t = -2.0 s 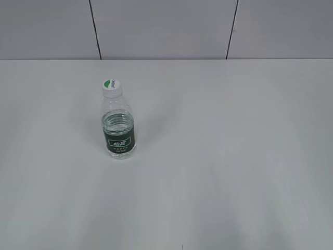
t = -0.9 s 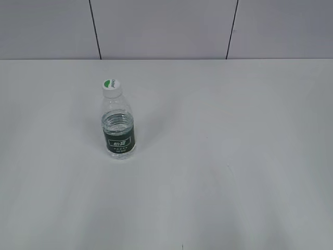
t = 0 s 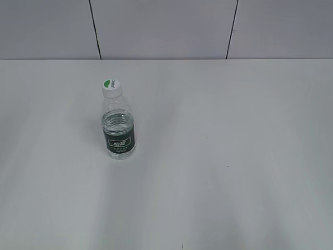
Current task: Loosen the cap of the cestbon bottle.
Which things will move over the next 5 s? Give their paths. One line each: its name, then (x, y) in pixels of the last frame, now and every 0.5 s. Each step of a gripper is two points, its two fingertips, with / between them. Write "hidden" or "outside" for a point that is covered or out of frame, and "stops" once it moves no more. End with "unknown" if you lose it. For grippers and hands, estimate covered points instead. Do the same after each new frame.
robot's left gripper: outside outside (5, 52)/(30, 56) (46, 87)/(62, 92) (82, 101)/(89, 114) (87, 112)/(91, 127) (88, 113)/(92, 128) (87, 109)/(93, 126) (107, 117)/(113, 135) (107, 118)/(113, 136) (116, 131)/(121, 147)

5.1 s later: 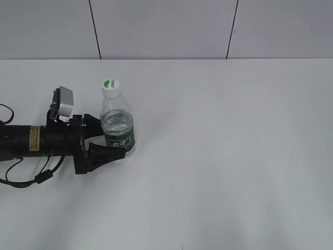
clear water bottle with green label: (118, 125) (118, 125) (118, 124) (119, 124) (127, 128) (147, 123) (166, 114) (167, 112) (177, 120) (178, 125) (178, 130)
white and green bottle cap: (112, 87) (112, 87) (113, 86) (115, 85) (124, 88) (145, 84) (165, 75) (166, 72) (179, 81) (179, 87) (179, 92)
robot's left gripper: (121, 132)/(125, 149) (136, 131)/(140, 148) (136, 133)/(139, 148) (136, 133)/(139, 146) (144, 138)/(146, 152) (165, 135)/(168, 150) (182, 123)/(186, 138) (184, 121)/(187, 136) (192, 129)/(196, 145) (192, 140)/(195, 155) (192, 142)/(195, 157)

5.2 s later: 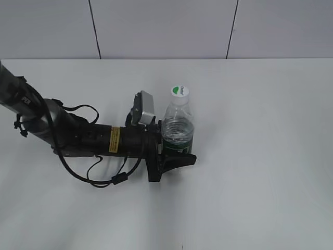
robot's right gripper: outside (255, 86)/(288, 94) (188, 69)/(218, 75) (168, 67)/(198, 71) (165, 79)/(194, 83) (166, 89)/(195, 92) (170, 90)/(191, 93) (171, 91)/(188, 93) (171, 92)/(187, 92) (173, 95)/(184, 89) (176, 97)/(180, 87)

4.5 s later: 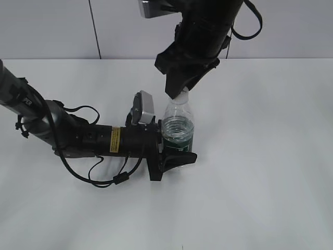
robot's right gripper: (174, 95)/(184, 89) (177, 97)/(179, 86) (180, 98)/(177, 86) (180, 98)/(177, 86) (183, 100)/(179, 83) (173, 81)/(178, 66) (164, 70)/(185, 67) (171, 82)/(194, 82) (168, 89)/(191, 90) (167, 94)/(190, 94) (171, 94)/(187, 94)

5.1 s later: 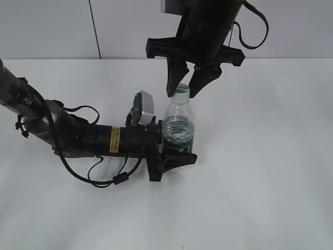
robot's right gripper: (171, 94)/(187, 94) (172, 98)/(182, 91) (176, 100)/(178, 89) (178, 100)/(176, 88) (178, 102)/(175, 87) (175, 104)/(174, 84) (172, 83)/(187, 68) (171, 76)/(198, 74) (169, 93)/(195, 92) (163, 94)/(190, 94) (162, 95)/(186, 95)

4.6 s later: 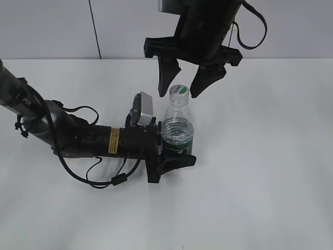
white and green bottle cap: (179, 94) (180, 93) (180, 93) (180, 93) (179, 93) (182, 85) (191, 65) (200, 44) (252, 79) (268, 127) (261, 150)
robot's left gripper: (192, 143)/(195, 158) (192, 143)/(195, 158) (192, 143)/(195, 158) (192, 143)/(195, 158) (192, 143)/(195, 158) (192, 143)/(195, 158) (192, 143)/(195, 158) (192, 142)/(195, 157) (191, 138)/(195, 152) stops
robot's right gripper: (163, 94)/(189, 94) (163, 95)/(186, 95) (171, 94)/(187, 94) (175, 97)/(185, 89) (178, 99)/(178, 87) (180, 99)/(176, 86) (180, 86)/(177, 73) (195, 47)/(201, 36) (256, 70)/(268, 67) (259, 134)/(272, 132) (253, 151)/(266, 151)

